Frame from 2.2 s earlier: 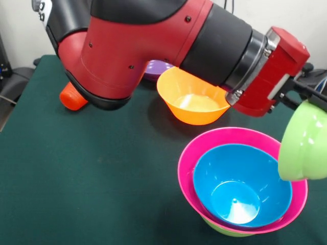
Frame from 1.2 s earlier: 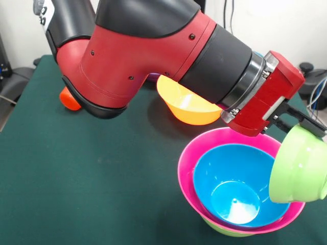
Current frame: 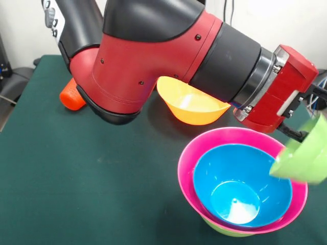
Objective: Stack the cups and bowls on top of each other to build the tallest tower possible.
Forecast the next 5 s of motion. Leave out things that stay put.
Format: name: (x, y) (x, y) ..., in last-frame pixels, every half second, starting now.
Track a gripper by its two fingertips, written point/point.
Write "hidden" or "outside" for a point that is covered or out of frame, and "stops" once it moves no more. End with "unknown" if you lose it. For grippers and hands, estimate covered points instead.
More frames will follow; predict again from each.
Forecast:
small green bowl: (305, 153) (303, 160) (298, 162) (300, 160) (283, 166) (259, 168) (250, 179) (253, 204) (256, 217) hidden hidden
robot gripper: (319, 144)/(326, 106) (318, 142)/(326, 102) (319, 140)/(326, 100) (314, 141)/(326, 101) (291, 145)/(314, 106) (267, 149)/(286, 107) (266, 160)/(284, 118) (270, 181)/(290, 142) (281, 191)/(301, 153) (293, 182)/(313, 146) (285, 181)/(305, 146)

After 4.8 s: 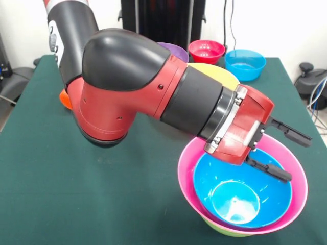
robot gripper: (290, 178)/(310, 142) (277, 184)/(297, 152) (259, 189)/(279, 161) (257, 158)/(279, 126) (244, 94)/(272, 64) (182, 54)/(214, 35) (103, 42)/(142, 34) (69, 55)/(108, 52) (66, 71)/(103, 71) (72, 84)/(107, 85) (74, 103)/(106, 103)

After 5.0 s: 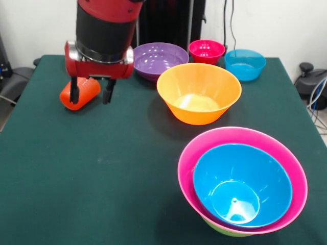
large yellow-orange bowl: (199, 93) (199, 93) (199, 93) (199, 93) (199, 93) (198, 95) (196, 102) (187, 87) (188, 89) (196, 96) (198, 107)
robot gripper: (74, 103)/(106, 103) (109, 91)/(136, 90) (152, 70)/(179, 67) (181, 72)/(207, 68) (183, 96)/(207, 93) (165, 106)/(187, 104) (148, 107)/(169, 106) (145, 110)/(166, 106) (145, 110)/(166, 105) (149, 106)/(163, 106) (150, 95)/(174, 95)

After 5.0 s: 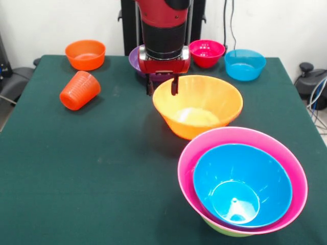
large yellow-orange bowl: (198, 107) (198, 108) (198, 108) (198, 108) (192, 105) (180, 97) (178, 95) (190, 105) (194, 102) stops
robot gripper: (150, 95)/(174, 95) (157, 94)/(182, 92) (158, 94)/(184, 92) (149, 98)/(174, 97) (128, 108)/(152, 107) (122, 122)/(146, 120) (140, 130)/(165, 125) (171, 127)/(195, 118) (191, 106)/(199, 103) (178, 94)/(185, 91) (160, 96)/(172, 92)

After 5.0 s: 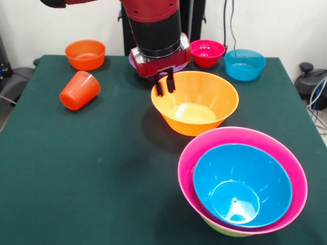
large yellow-orange bowl: (195, 103) (195, 103) (195, 103) (195, 103) (195, 103) (195, 103) (196, 103) (197, 102) (200, 98) (211, 83) (231, 67)
robot gripper: (160, 96)/(172, 92) (143, 104)/(168, 96) (142, 105)/(168, 97) (144, 107)/(169, 99) (146, 109)/(170, 101) (149, 114)/(169, 107) (158, 119)/(169, 114) (160, 116)/(170, 111) (163, 105)/(172, 101) (172, 91)/(180, 87) (193, 79)/(200, 73)

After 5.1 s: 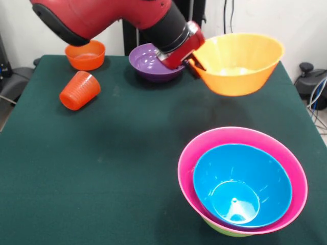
large yellow-orange bowl: (236, 64) (257, 40) (287, 15) (308, 0) (315, 4) (305, 22) (286, 40) (277, 49) (289, 50) (304, 45) (314, 33)
robot gripper: (198, 77)/(205, 70) (225, 58)/(230, 50) (258, 35)/(262, 26) (289, 12)/(292, 6) (301, 9)/(302, 4) (291, 31)/(293, 22) (271, 50)/(273, 41) (258, 63)/(261, 54) (270, 63)/(272, 54) (286, 58)/(287, 49) (295, 44)/(295, 36)

